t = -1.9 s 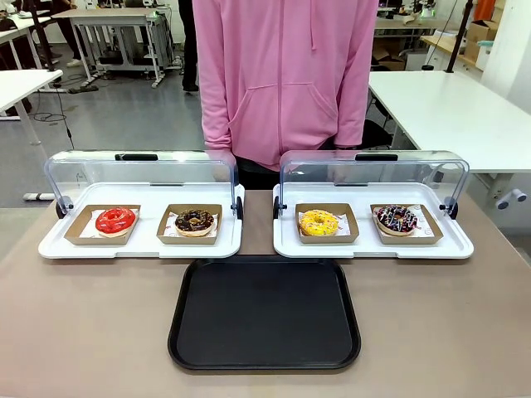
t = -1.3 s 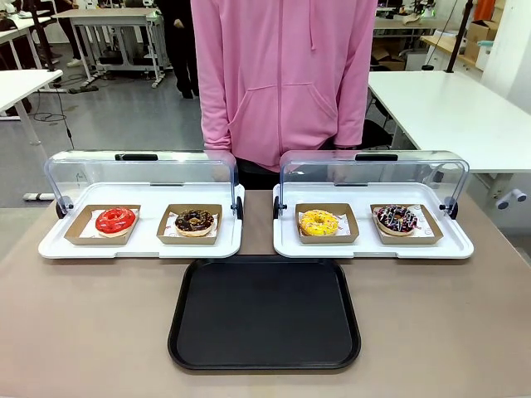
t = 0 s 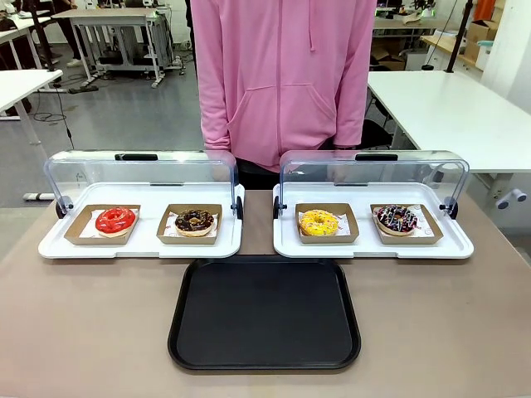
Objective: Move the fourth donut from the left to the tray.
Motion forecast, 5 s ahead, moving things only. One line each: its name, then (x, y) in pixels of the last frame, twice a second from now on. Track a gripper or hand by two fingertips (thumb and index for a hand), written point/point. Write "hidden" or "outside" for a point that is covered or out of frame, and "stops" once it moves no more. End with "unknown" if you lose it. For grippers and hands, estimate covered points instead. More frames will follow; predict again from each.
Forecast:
right gripper: outside outside outside outside outside outside outside (506, 207)/(480, 171) (495, 219)/(469, 182) (477, 238)/(452, 202) (458, 246)/(437, 209)
hand on the left: (227, 182)/(219, 191) (227, 182)/(219, 191) (227, 182)/(218, 191) (224, 182)/(216, 191) (212, 181)/(204, 191) (199, 181)/(191, 191) (217, 181)/(209, 190) (226, 181)/(217, 190) stops
hand on the right: (330, 179)/(337, 189) (336, 173)/(342, 184) (388, 141)/(391, 157) (417, 133)/(419, 157) (415, 137)/(417, 158) stops

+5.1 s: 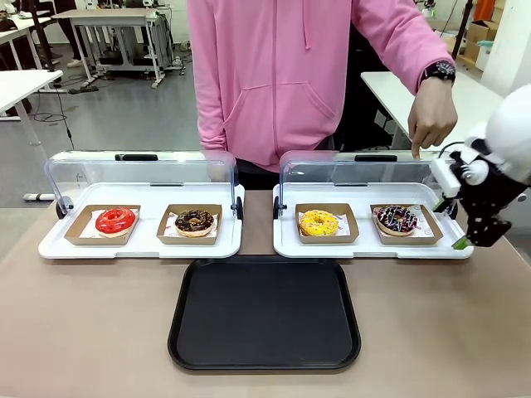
chocolate donut with pink and white sprinkles in a paper box: (405, 224) (405, 224) (405, 224) (405, 224) (405, 224) (405, 224) (404, 224) (403, 223) (403, 224) (407, 207) (402, 197)
right gripper: (454, 247)/(434, 210) (442, 251)/(427, 216) (439, 251)/(425, 216) (436, 250)/(423, 216) (433, 249)/(421, 217) (430, 248)/(421, 223) (425, 243)/(421, 232) (425, 242)/(424, 233) (426, 243)/(426, 234) (431, 227)/(431, 218) (425, 218)/(426, 209)
hand on the right: (412, 138)/(416, 158) (412, 138)/(417, 158) (412, 138)/(417, 158) (412, 138)/(417, 158) (412, 138)/(417, 158) (412, 138)/(417, 158) (412, 137)/(417, 158) (389, 148)/(394, 166) (330, 175)/(336, 187) stops

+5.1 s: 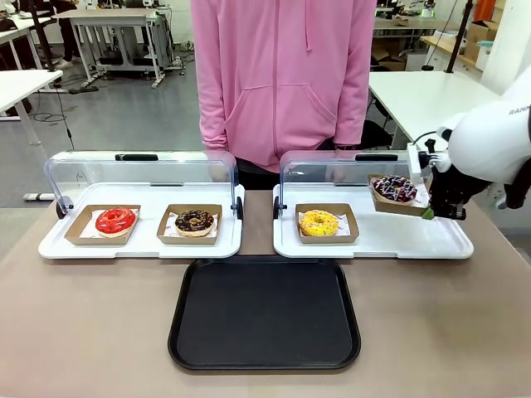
chocolate donut with pink and white sprinkles in a paper box: (401, 195) (363, 197) (361, 198) (341, 212) (307, 234) (275, 260) (256, 284) (251, 298) (251, 303) stops
right gripper: (423, 216)/(426, 207) (385, 220)/(388, 211) (384, 222)/(387, 213) (364, 237)/(367, 227) (331, 260)/(335, 250) (302, 287)/(305, 277) (285, 309)/(287, 299) (280, 324)/(282, 314) (280, 331)/(281, 317) (280, 337)/(282, 311) (282, 338)/(284, 300)

